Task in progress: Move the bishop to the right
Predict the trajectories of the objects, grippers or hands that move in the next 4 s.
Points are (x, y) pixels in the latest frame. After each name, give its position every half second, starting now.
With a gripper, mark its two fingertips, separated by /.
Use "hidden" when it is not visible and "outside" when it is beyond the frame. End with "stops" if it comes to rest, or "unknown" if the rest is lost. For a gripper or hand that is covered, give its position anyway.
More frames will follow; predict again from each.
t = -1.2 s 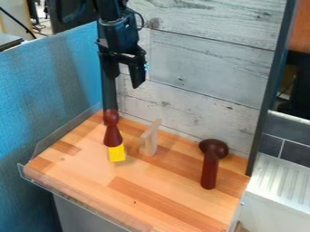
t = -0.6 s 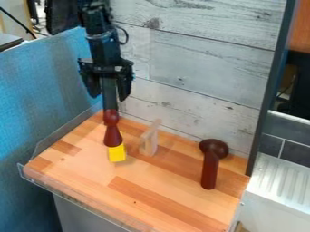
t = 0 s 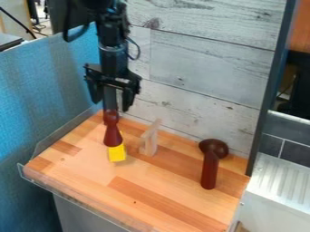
dark red wooden bishop: (112, 130) (112, 130) (112, 130) (111, 130) (114, 129) (131, 115) (158, 115) (180, 130) (179, 144)
black robot gripper: (96, 103)/(125, 111) (101, 107)/(129, 115) (94, 108)/(122, 117) (90, 114)/(117, 122) (98, 115)/(118, 120) (117, 101)/(134, 105) (146, 99)/(163, 105) (170, 115)/(185, 124) (171, 129)/(185, 138)

